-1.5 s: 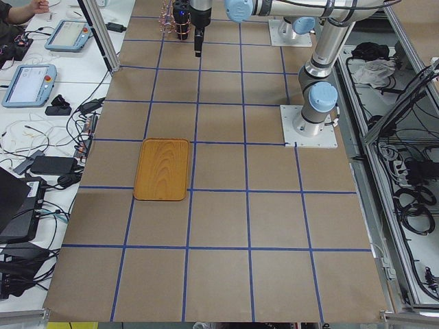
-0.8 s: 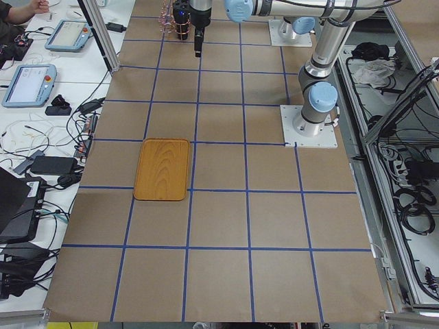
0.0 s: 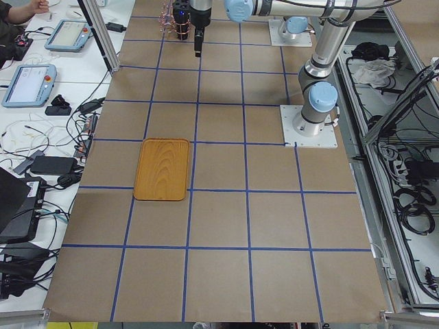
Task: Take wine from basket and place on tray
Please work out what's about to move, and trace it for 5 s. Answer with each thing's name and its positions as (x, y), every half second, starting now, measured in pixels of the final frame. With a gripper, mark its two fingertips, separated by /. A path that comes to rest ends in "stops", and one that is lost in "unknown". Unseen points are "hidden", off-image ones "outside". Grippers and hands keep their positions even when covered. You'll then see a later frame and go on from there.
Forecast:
dark wine bottle: (182, 16) (182, 13) (181, 11) (181, 8) hidden hidden hidden (203, 43) (208, 60) (210, 69) (209, 69)
robot's left gripper: (198, 57)/(200, 43) (198, 57)/(200, 43) (198, 57)/(200, 43) (198, 57)/(200, 43) (198, 57)/(200, 43) (198, 57)/(200, 43) (199, 58)/(200, 44) (202, 62)/(202, 48) (201, 67)/(200, 53) stops
robot's right gripper: outside outside outside outside outside outside outside (202, 22)/(204, 18) (209, 45)/(212, 41) (211, 53)/(214, 50) (210, 54)/(214, 50)

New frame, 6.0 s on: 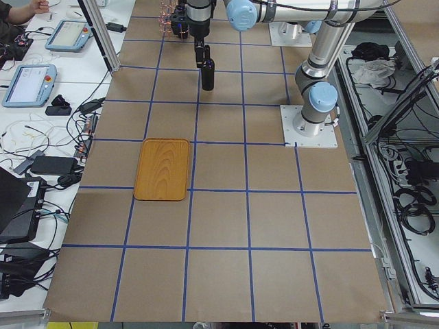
dark wine bottle: (208, 70) (208, 70) (208, 70) (208, 70) (208, 70) (208, 70) (208, 70) (206, 70) (190, 86) (175, 101) (165, 120)
robot's left gripper: (199, 67)/(199, 53) (196, 59)/(197, 45) (201, 46)/(201, 33) (205, 51)/(206, 39) (206, 56)/(207, 45) (208, 58)/(209, 49) (209, 58)/(209, 53) (208, 56)/(208, 52) (193, 55)/(194, 50) (174, 81)/(176, 75) (162, 111)/(164, 105)
robot's right gripper: (204, 27)/(210, 18) outside outside outside outside outside outside outside outside outside outside

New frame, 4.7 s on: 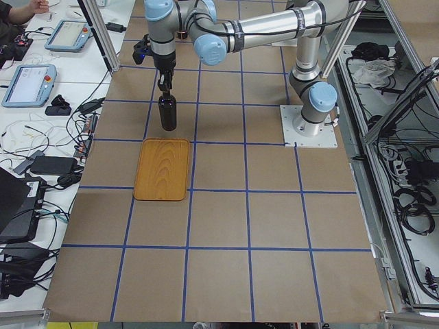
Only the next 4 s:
dark wine bottle: (167, 108) (163, 130) (158, 151) (158, 152) stops
robot's left gripper: (168, 95)/(169, 89) (160, 126)/(162, 119) (156, 139)/(159, 133) (155, 141)/(158, 135) (155, 142)/(160, 127) (167, 118)/(172, 101) (182, 77)/(185, 62) (196, 49)/(199, 36) (205, 47)/(206, 34)

